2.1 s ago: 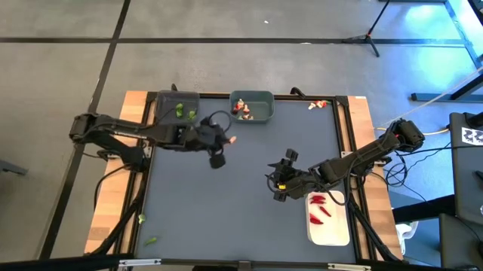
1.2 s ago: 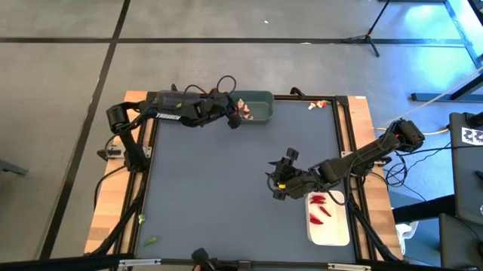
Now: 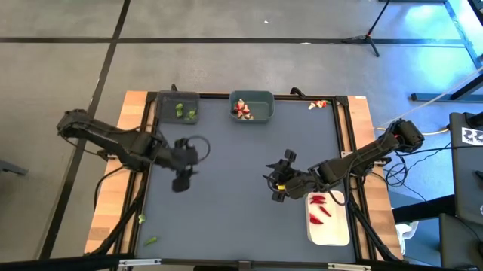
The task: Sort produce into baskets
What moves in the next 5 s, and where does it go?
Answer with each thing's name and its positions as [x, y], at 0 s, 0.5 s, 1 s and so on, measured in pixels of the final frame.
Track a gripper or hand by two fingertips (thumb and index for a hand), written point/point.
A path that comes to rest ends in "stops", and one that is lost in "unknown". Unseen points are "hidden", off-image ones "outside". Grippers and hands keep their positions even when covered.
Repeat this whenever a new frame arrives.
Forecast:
pale green toy mushroom: [141, 218] [141, 218] hidden hidden hidden hidden hidden hidden hidden [239, 113] [239, 115]
robot's left gripper: [199, 164]/[199, 172] [170, 204]/[169, 212] [149, 214]/[147, 222] [145, 213]/[142, 221] [144, 215]/[144, 216] [169, 200]/[169, 202] [199, 174]/[199, 175] [226, 139]/[226, 140] [236, 111]/[236, 112] [236, 103]/[239, 107] [234, 108]/[237, 116]

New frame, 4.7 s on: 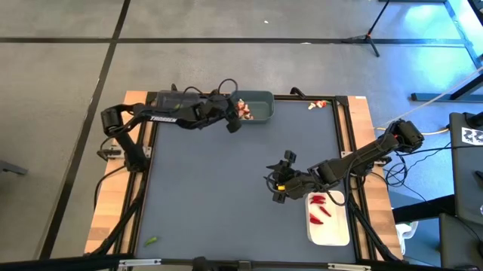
green chili pepper: [151, 241] [151, 241] [151, 241] [151, 241] hidden hidden hidden hidden hidden hidden [256, 175]
robot's left gripper: [236, 102]/[240, 109] [227, 119]/[230, 127] [200, 168]/[200, 176] [179, 201]/[179, 209] [156, 224]/[157, 232] [147, 237]/[146, 246] [154, 236]/[153, 243] [165, 226]/[165, 227] [196, 195]/[196, 196] [232, 172]/[232, 174] [256, 174]/[256, 176]
robot's right gripper: [264, 177]/[267, 168] [264, 177]/[267, 168] [263, 178]/[266, 169] [263, 178]/[266, 169] [263, 178]/[266, 169] [263, 178]/[266, 169] [263, 180]/[266, 171] [263, 180]/[266, 172] [263, 181]/[265, 172] [258, 181]/[260, 171] [253, 184]/[255, 175]

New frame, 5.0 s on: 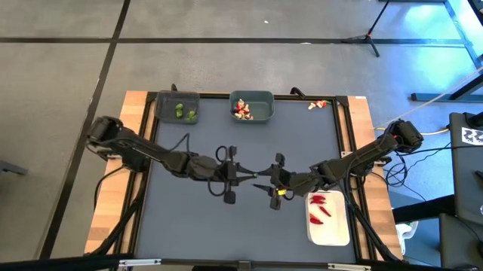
green chili pepper: [256, 175] [257, 177] [265, 181] hidden hidden hidden [313, 211] stops
robot's left gripper: [256, 174]/[256, 176] [259, 175]/[259, 177] [255, 169]/[254, 179] [250, 170]/[250, 179] [251, 168]/[250, 177] [251, 167]/[251, 176] [251, 167]/[251, 176] [249, 159]/[249, 168] [247, 152]/[248, 160] [246, 141]/[247, 148] [245, 135]/[247, 143]
robot's right gripper: [253, 184]/[255, 175] [254, 181]/[254, 181] [262, 183]/[262, 182] [296, 198]/[296, 197] [320, 215]/[320, 215] [326, 210]/[326, 209] [316, 207]/[320, 200] [306, 166]/[317, 156] [307, 133]/[318, 126] [308, 110]/[316, 105] [314, 103]/[322, 100]

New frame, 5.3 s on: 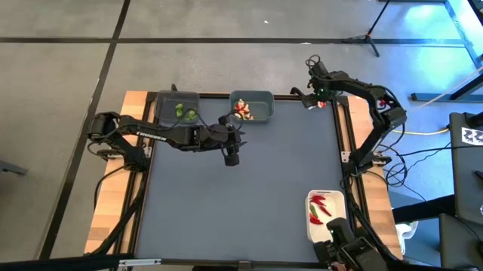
human hand: [334, 264]/[349, 269] [334, 260]/[350, 263] [328, 263]/[343, 266] [323, 265]/[336, 269] [319, 267]/[332, 269] outside outside outside outside outside outside
robot's right gripper: [315, 102]/[323, 99] [313, 103]/[321, 100] [314, 104]/[322, 102] [305, 106]/[312, 103] [307, 105]/[315, 102] [307, 105]/[315, 101] [307, 108]/[313, 102] [307, 110]/[314, 105] [305, 114]/[313, 113] [302, 104]/[310, 105] [308, 104]/[314, 104]

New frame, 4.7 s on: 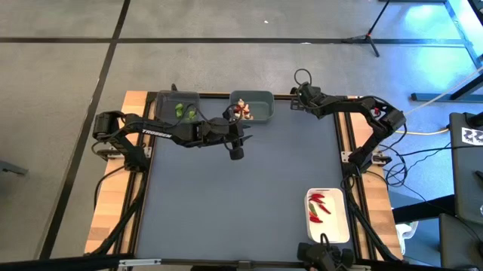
robot's right gripper: [303, 103]/[311, 104] [309, 103]/[315, 104] [307, 105]/[312, 104] [309, 106]/[310, 106] [293, 106]/[294, 105] [273, 103]/[274, 103] [261, 104]/[262, 104] [261, 108]/[266, 104] [300, 106]/[307, 101] [314, 108]/[322, 105] [312, 109]/[320, 105]

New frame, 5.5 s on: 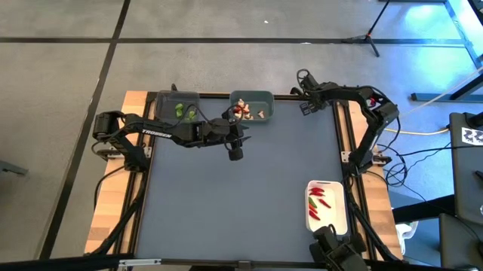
red-capped toy mushroom: hidden hidden hidden hidden [288, 98] [266, 98] [259, 103] [252, 108] [248, 111] stops
robot's right gripper: [317, 107]/[324, 104] [315, 105]/[322, 102] [316, 105]/[317, 104] [310, 101]/[312, 100] [289, 103]/[290, 102] [264, 99]/[265, 98] [257, 106]/[258, 105] [256, 108]/[260, 104] [277, 102]/[283, 96] [307, 104]/[313, 100] [311, 104]/[317, 101]

